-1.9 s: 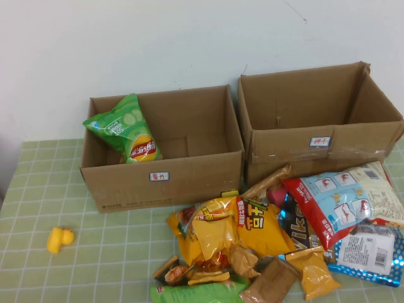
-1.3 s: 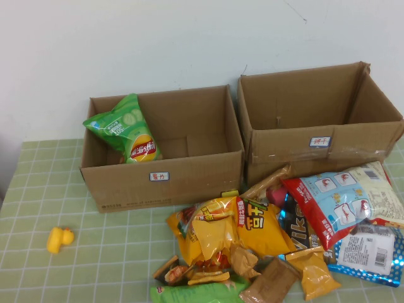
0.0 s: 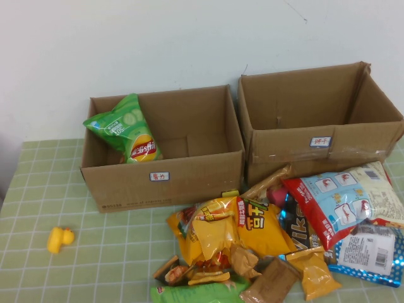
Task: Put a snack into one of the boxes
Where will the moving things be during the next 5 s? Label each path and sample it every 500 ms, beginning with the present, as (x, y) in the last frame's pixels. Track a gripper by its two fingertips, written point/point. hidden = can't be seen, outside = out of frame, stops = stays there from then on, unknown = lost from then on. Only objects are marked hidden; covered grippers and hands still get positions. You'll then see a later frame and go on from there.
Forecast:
red and blue shrimp stick bag: (346, 201) (346, 201) (346, 201) (346, 201) (346, 201) (346, 203) (341, 191) (295, 138) (238, 76) (211, 66) (203, 100)
robot's right gripper: outside outside outside (354, 228)/(367, 198) (325, 232)/(344, 201) (315, 229)/(334, 205) (341, 198)/(341, 197) (344, 116)/(344, 116) (246, 37)/(246, 37) (213, 45)/(213, 45) (215, 66)/(222, 66)

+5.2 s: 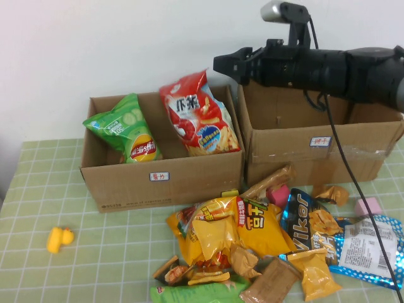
small yellow snack packet: (314, 273) (314, 273) (314, 273) (314, 273) (314, 273) (313, 273) (313, 247) (328, 152) (328, 95) (298, 134) hidden
robot's right gripper: (215, 63)/(229, 62) (250, 35)/(250, 35) (315, 118)/(315, 118) (357, 237)/(357, 236) (349, 250)/(351, 248) (307, 287)/(339, 270) (307, 273)/(312, 271) (335, 143)/(338, 141) (333, 86)/(337, 84) (344, 82)/(356, 78) (381, 159)/(381, 159)

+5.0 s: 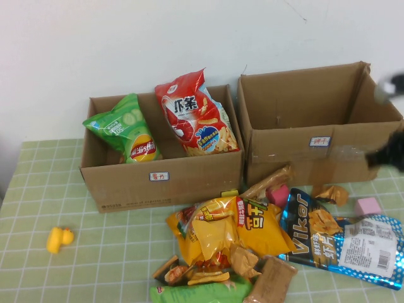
small orange-brown wrapped snack: (331, 195) (331, 195) (331, 195) (329, 195) (327, 180) (322, 152) (315, 121) hidden hidden hidden hidden
robot's right gripper: (381, 159)/(381, 159) (347, 206)/(371, 203) (327, 194)/(356, 190) (318, 200)/(346, 197) (332, 197)/(334, 197) (358, 119)/(358, 119) (326, 96)/(338, 94) (368, 36)/(372, 35) outside outside outside

